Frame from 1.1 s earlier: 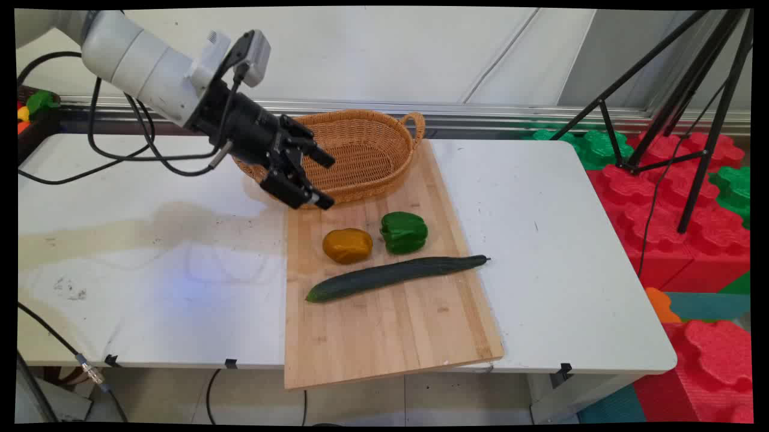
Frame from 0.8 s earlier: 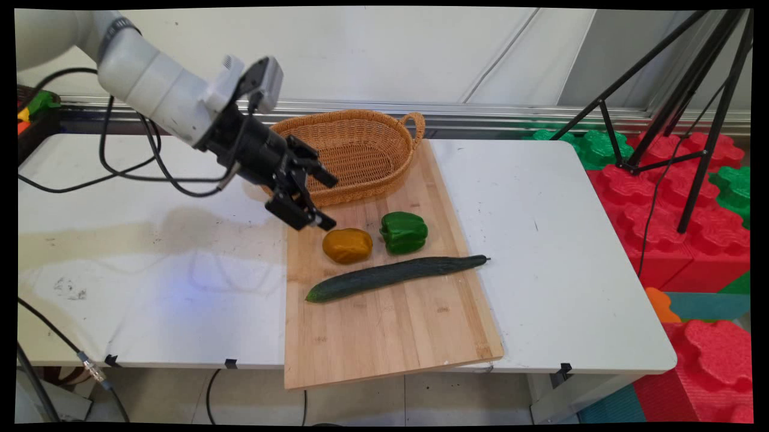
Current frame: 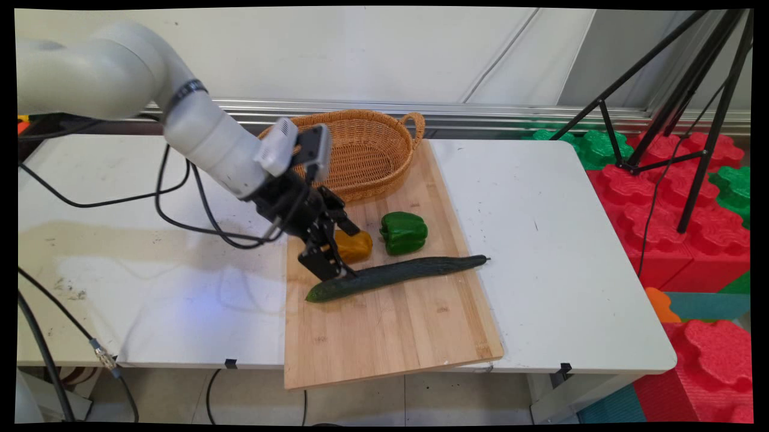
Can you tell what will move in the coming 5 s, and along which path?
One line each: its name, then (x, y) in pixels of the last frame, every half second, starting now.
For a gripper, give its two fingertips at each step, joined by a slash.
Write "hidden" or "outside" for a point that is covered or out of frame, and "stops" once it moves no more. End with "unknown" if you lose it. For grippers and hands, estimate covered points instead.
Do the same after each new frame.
long dark green cucumber: (396, 274) (396, 274) (396, 274) (399, 277) (402, 281) (406, 273) (405, 255) (396, 228) (374, 179) (351, 131) (341, 115)
black robot gripper: (352, 277)/(357, 232) (362, 294)/(366, 250) (367, 300)/(371, 255) (373, 296)/(375, 263) (379, 290)/(380, 271) (382, 284)/(384, 264) (379, 268)/(381, 246) (367, 243)/(371, 221) (342, 195)/(345, 174) (322, 149)/(321, 129) (314, 132)/(314, 113)

